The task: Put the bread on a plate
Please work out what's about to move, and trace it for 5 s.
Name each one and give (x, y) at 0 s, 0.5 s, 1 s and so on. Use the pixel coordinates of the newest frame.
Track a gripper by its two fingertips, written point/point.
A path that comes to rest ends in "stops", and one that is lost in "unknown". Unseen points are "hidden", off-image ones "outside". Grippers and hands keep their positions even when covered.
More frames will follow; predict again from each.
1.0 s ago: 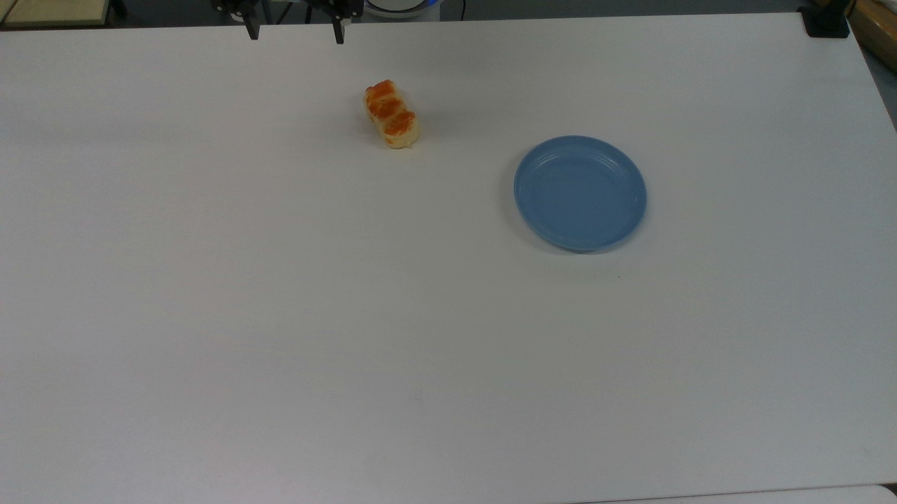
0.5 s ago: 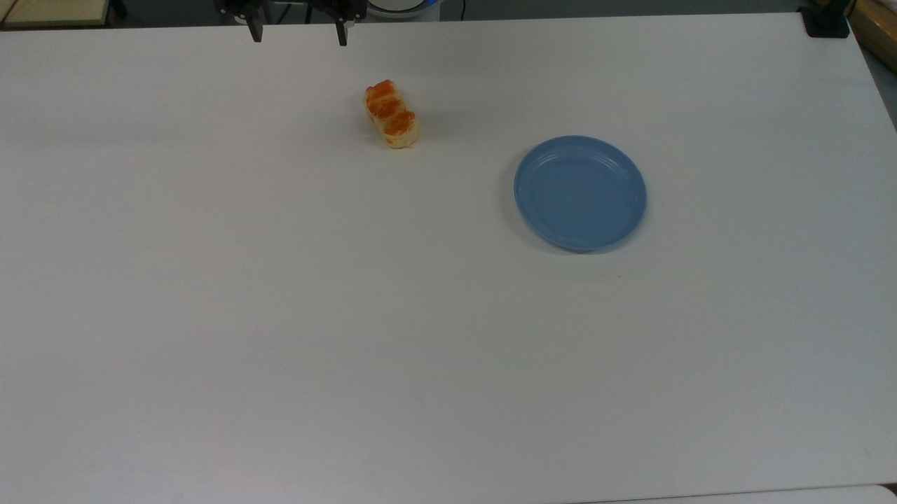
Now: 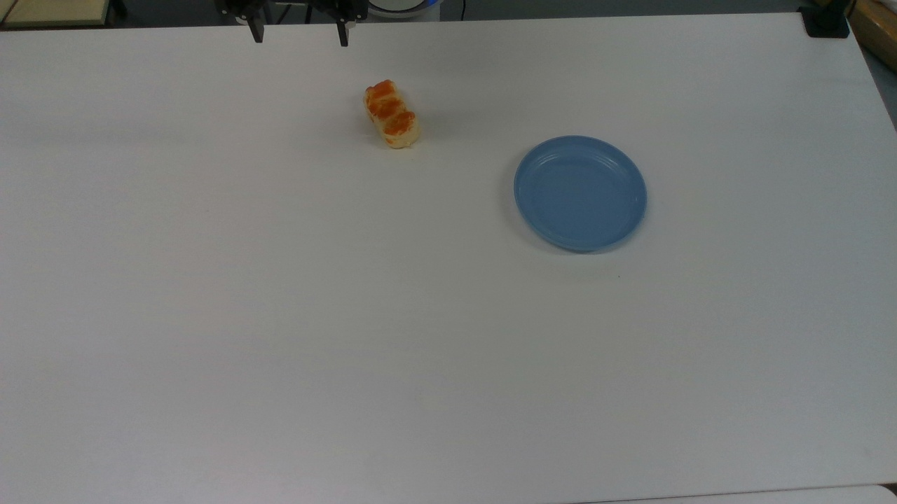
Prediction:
golden bread roll: (391, 115) (391, 115) (391, 115) (391, 115) (391, 115) (391, 115) (391, 115) (390, 117) (393, 122) (427, 134) (499, 159)
gripper: (263, 45)/(340, 47) (303, 28)/(377, 23) (329, 51)/(394, 39) (333, 78)/(391, 66) (351, 96)/(405, 82) (363, 115)/(414, 99) (372, 118)/(409, 107) (384, 117)/(397, 113) (379, 120)/(393, 117) (425, 142)/(441, 139) (500, 168)/(515, 166)

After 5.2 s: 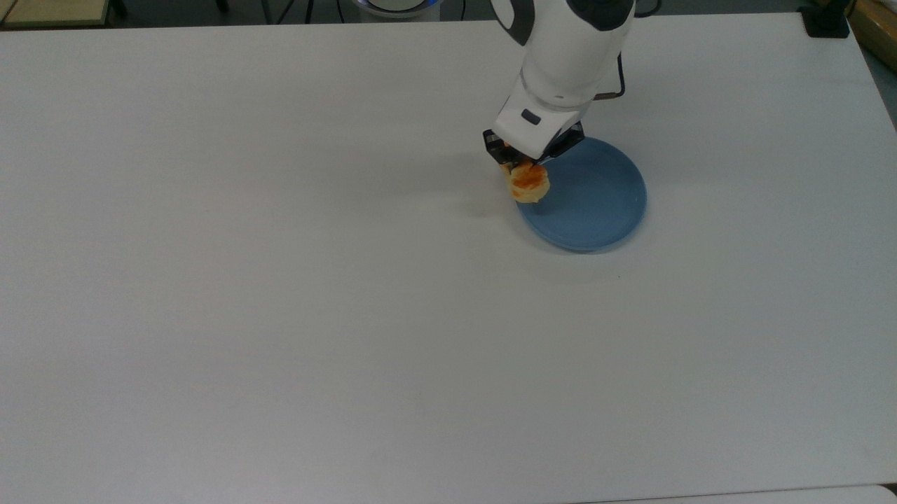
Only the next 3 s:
golden bread roll: (521, 167) (556, 175) (574, 185) (587, 188) (591, 197) stops
gripper: (515, 166)/(530, 164) (552, 172)/(567, 171) (572, 181)/(587, 180) (572, 184)/(611, 183) (569, 181)/(628, 180) (507, 123)/(575, 126) (394, 87)/(468, 93)

